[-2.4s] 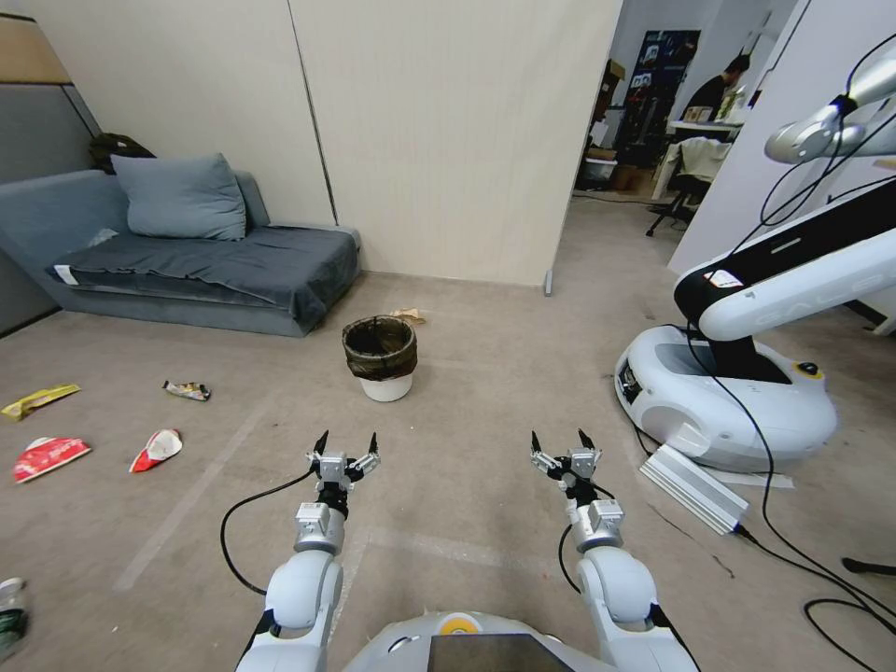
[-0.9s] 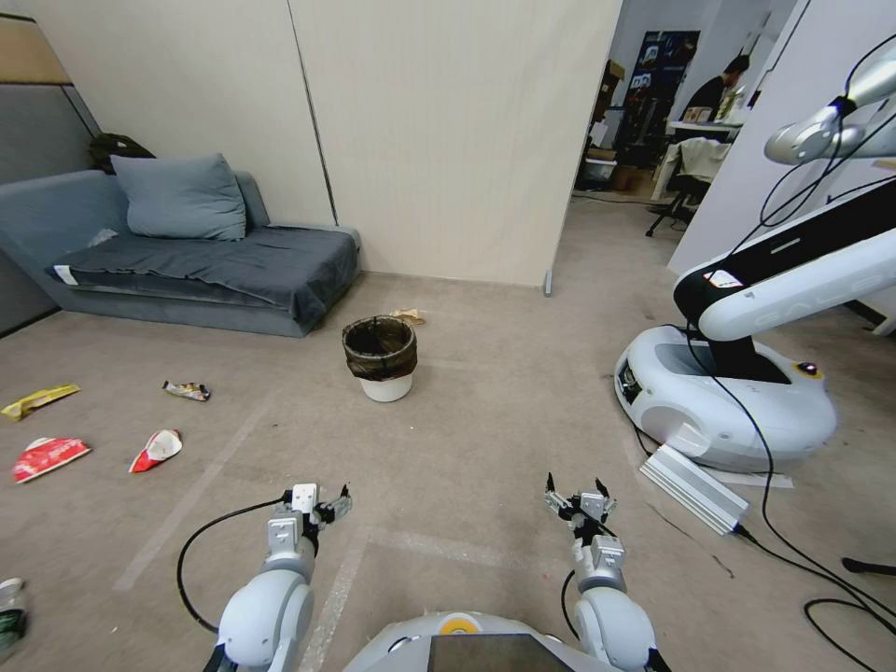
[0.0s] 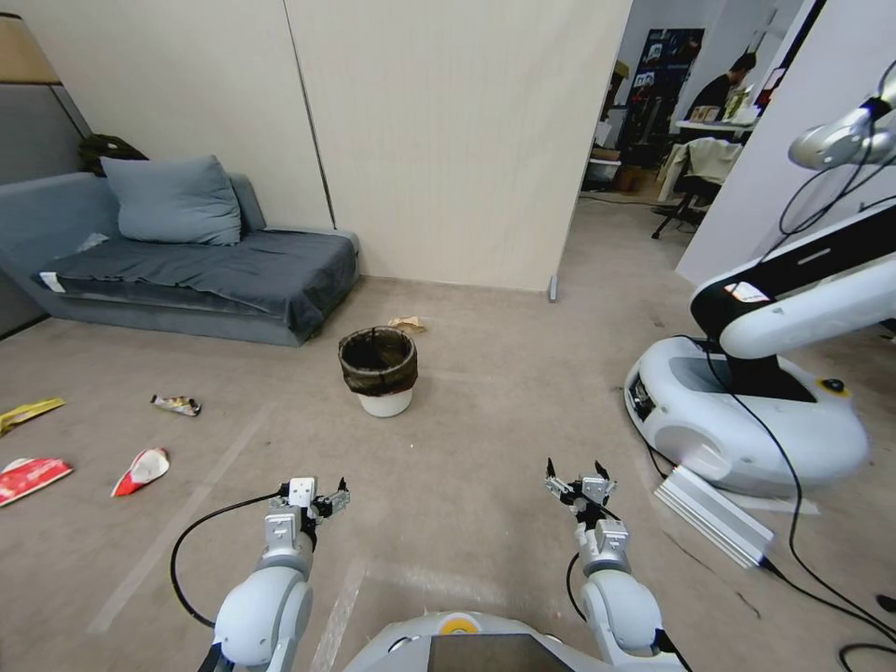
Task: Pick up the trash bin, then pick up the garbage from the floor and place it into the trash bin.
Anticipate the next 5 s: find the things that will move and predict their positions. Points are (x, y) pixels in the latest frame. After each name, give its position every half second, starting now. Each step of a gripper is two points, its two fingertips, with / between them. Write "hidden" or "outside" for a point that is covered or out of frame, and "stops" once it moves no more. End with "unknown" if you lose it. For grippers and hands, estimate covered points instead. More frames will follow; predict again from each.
white trash bin with black liner: (379, 371) (374, 394) (369, 412) (368, 417) (368, 417) (368, 417) (367, 419) (360, 450) (357, 466) (355, 477) (354, 482)
crumpled brown paper bag: (406, 325) (404, 339) (402, 350) (402, 354) (402, 354) (402, 354) (402, 355) (400, 371) (399, 380) (399, 386) (399, 388)

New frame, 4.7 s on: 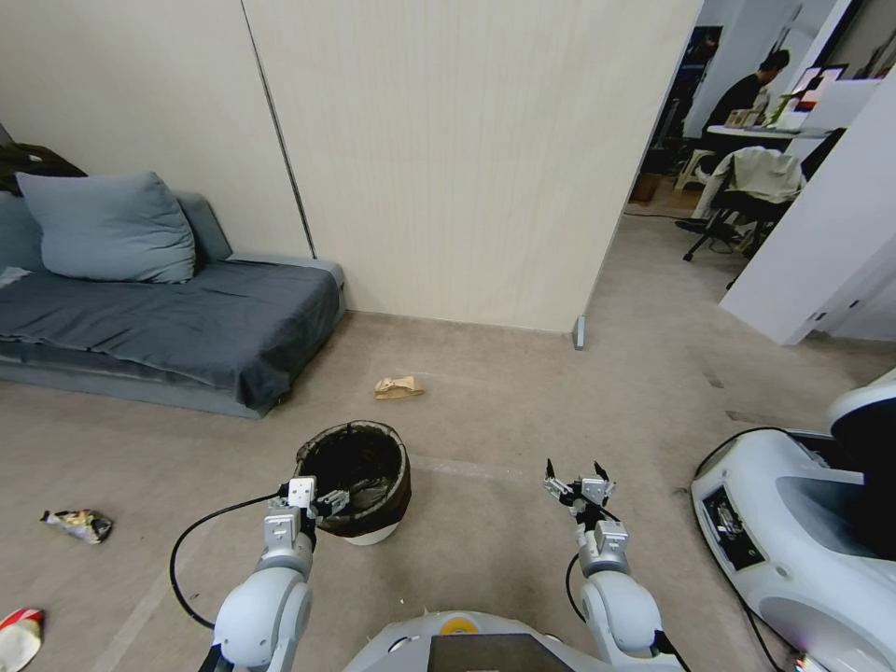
robot's left gripper: (293, 484)/(342, 480) (293, 484)/(342, 480) (258, 461)/(315, 450) (258, 462)/(316, 451) (258, 462)/(316, 451) (258, 462)/(316, 451) (258, 462)/(316, 451) (279, 452)/(327, 444) (285, 452)/(331, 445) (286, 465)/(330, 457) (285, 472)/(329, 464)
robot's right gripper: (594, 463)/(548, 461) (594, 463)/(548, 461) (601, 452)/(553, 449) (604, 446)/(555, 444) (597, 451)/(549, 449) (595, 455)/(547, 454) stops

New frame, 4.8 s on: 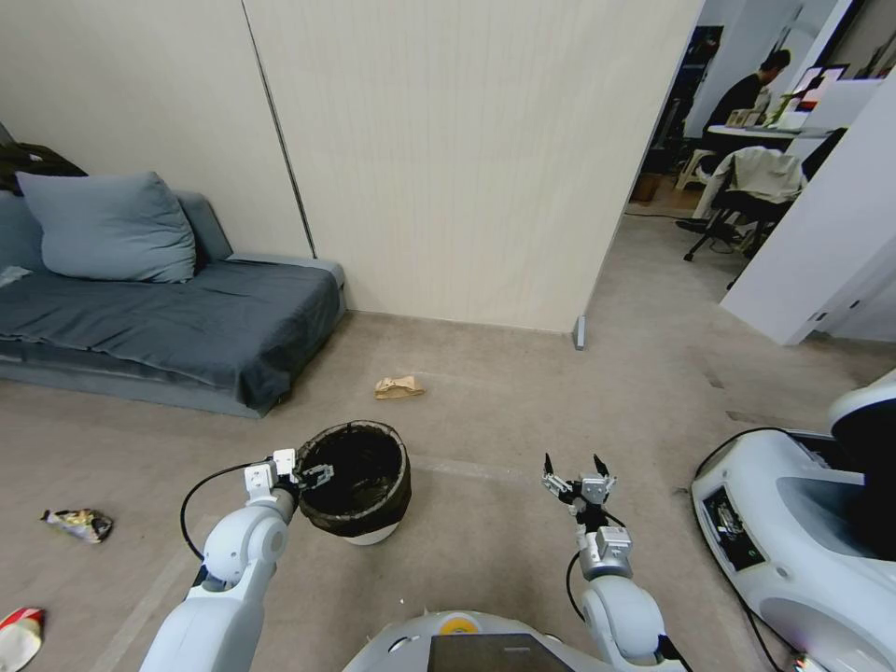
white trash bin with black liner: (354, 482) (354, 482) (355, 482) (358, 481) (360, 481) (362, 472) (365, 448) (365, 437) (344, 435) stops
robot's left gripper: (286, 471)/(330, 462) (288, 477)/(331, 467) (295, 480)/(331, 472) (309, 475)/(321, 471) (314, 475)/(314, 475) (312, 466)/(313, 466) (312, 433)/(313, 433) (304, 422)/(304, 422) (284, 422)/(284, 422) stops

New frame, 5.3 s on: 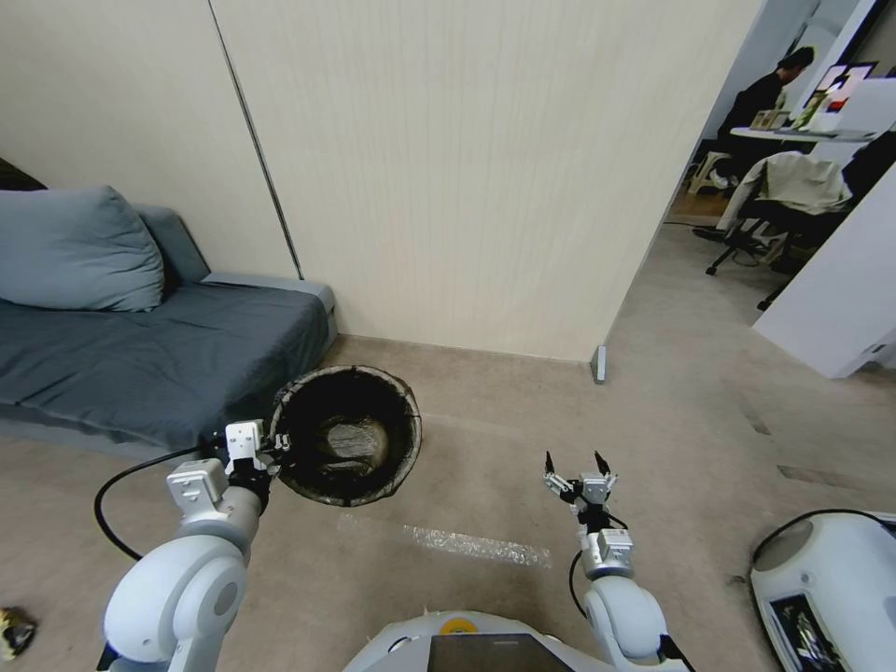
crumpled brown paper bag: hidden hidden (409, 431) (451, 428) (471, 430) (490, 431) stops
robot's right gripper: (594, 453)/(547, 453) (594, 456)/(548, 455) (593, 455)/(547, 455) (593, 455)/(547, 455) (594, 455)/(547, 455) (600, 443)/(553, 441) (611, 427)/(568, 428) (575, 413)/(541, 423) (524, 398)/(496, 416) (493, 411)/(467, 428) (496, 417)/(470, 434)

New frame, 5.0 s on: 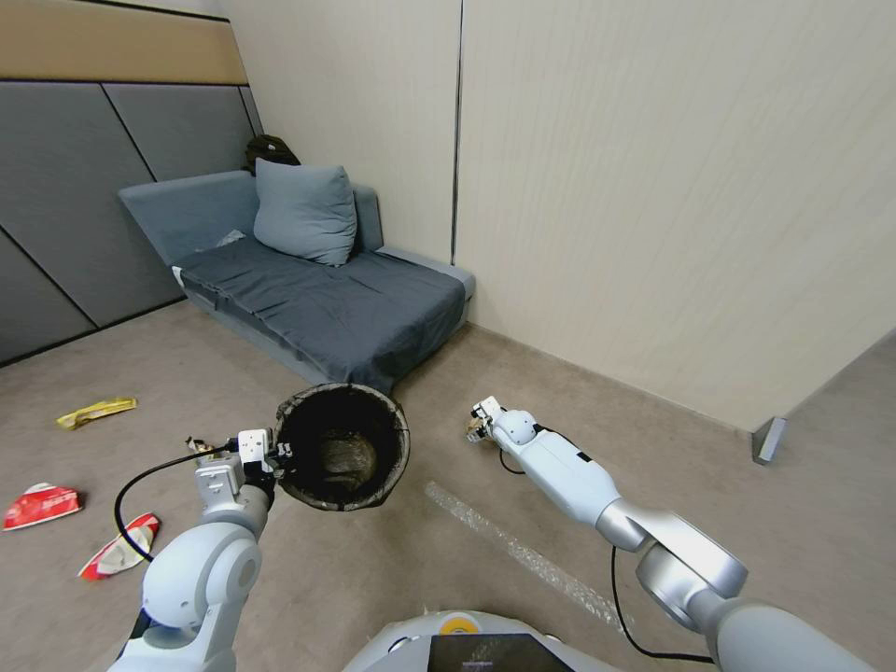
robot's right gripper: (496, 417)/(470, 434) (512, 414)/(487, 431) (513, 412)/(489, 429) (509, 407)/(486, 424) (505, 408)/(483, 426) (503, 412)/(481, 430) (503, 414)/(481, 433) (504, 416)/(483, 435) (503, 417)/(483, 434) (496, 427)/(487, 434) (491, 432)/(491, 432)

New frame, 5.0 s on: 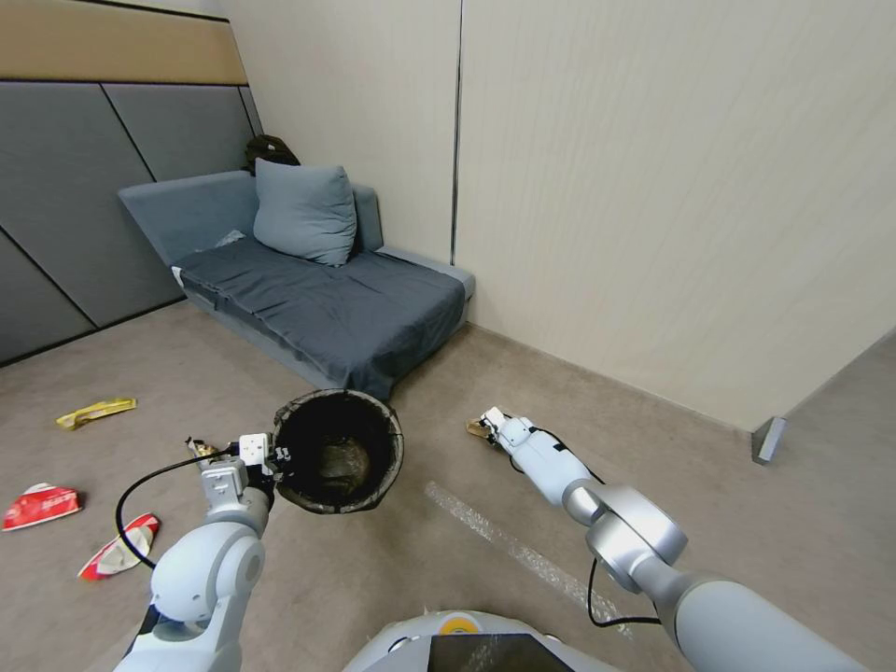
crumpled brown paper bag: (493, 434) (491, 409) (526, 351) (423, 322) (353, 350) (316, 405) (323, 420) (331, 439) (339, 459) stops
robot's right gripper: (491, 432)/(491, 432) (490, 413)/(490, 413) (529, 338)/(529, 339) (440, 307)/(440, 307) (318, 346)/(317, 346) (324, 403)/(323, 403) (336, 412)/(328, 417) (344, 401)/(310, 421) (355, 385)/(310, 410) (510, 251)/(463, 264) (719, 336)/(654, 335)

